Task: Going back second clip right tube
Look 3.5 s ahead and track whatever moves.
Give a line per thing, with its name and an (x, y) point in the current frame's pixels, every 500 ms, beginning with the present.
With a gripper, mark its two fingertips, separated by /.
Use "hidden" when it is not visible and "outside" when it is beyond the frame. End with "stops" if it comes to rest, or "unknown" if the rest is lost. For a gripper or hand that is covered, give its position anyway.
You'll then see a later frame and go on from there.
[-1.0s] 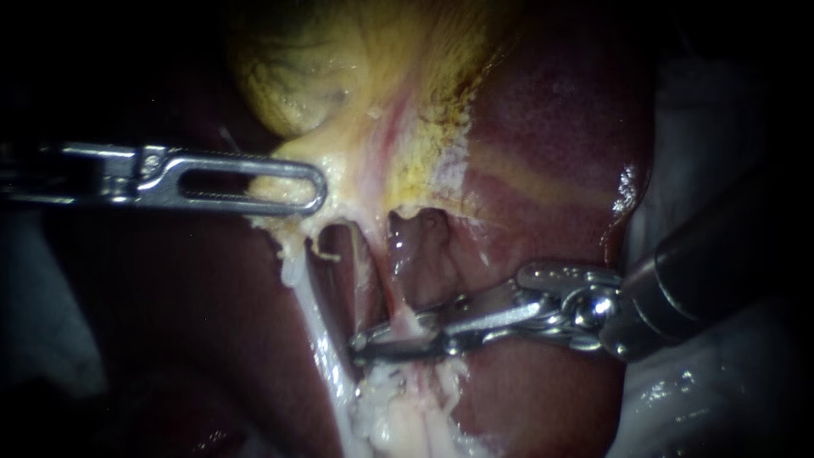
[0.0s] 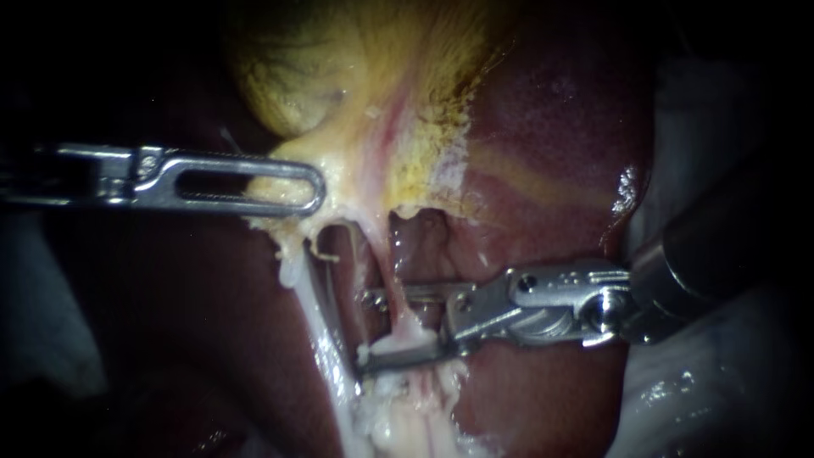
white surgical clip: (398, 346) (401, 347) (402, 339) (394, 332) (385, 345) (387, 343) (402, 341) (416, 339)
white surgical clip: (403, 361) (410, 356) (410, 350) (402, 349) (396, 363) (398, 363) (411, 362) (424, 360)
pink tissue tube: (393, 293) (390, 292) (388, 291) (380, 293) (384, 295) (384, 295) (406, 295) (428, 295)
left gripper: (323, 188)/(320, 195) (318, 184)/(316, 190) (316, 183)/(314, 190) (315, 183)/(313, 190) (314, 183)/(312, 190) (314, 183)/(312, 190) (347, 193)/(344, 199) (380, 202)/(376, 209)
right gripper: (364, 299)/(359, 365) (371, 309)/(367, 385) (381, 302)/(381, 379) (387, 288)/(383, 363) (431, 268)/(429, 352) (477, 232)/(482, 318) (487, 219)/(493, 307) (497, 207)/(503, 296)

